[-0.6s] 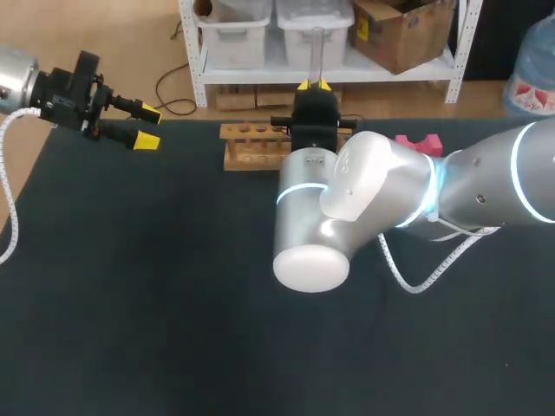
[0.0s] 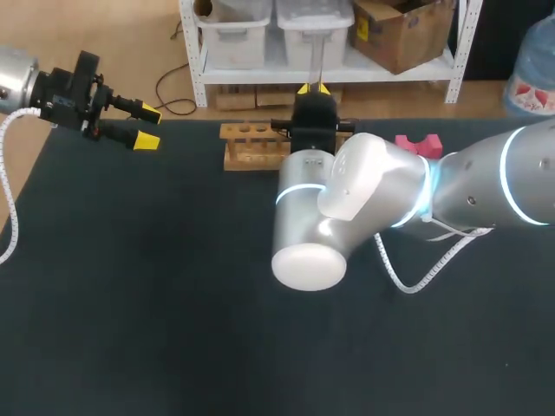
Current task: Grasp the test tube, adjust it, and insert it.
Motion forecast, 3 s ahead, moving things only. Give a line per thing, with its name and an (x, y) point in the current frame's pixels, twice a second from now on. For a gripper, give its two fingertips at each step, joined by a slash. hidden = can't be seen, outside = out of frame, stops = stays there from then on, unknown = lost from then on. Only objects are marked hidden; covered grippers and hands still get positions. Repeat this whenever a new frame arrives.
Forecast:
clear glass test tube: (314, 85) (315, 89) (312, 99) (309, 108) stops
robot's right gripper: (310, 88)/(321, 89) (310, 95)/(321, 96) (308, 105)/(319, 106) (307, 112)/(318, 113) (302, 114)/(322, 116) (288, 110)/(334, 116) (288, 105)/(336, 112)

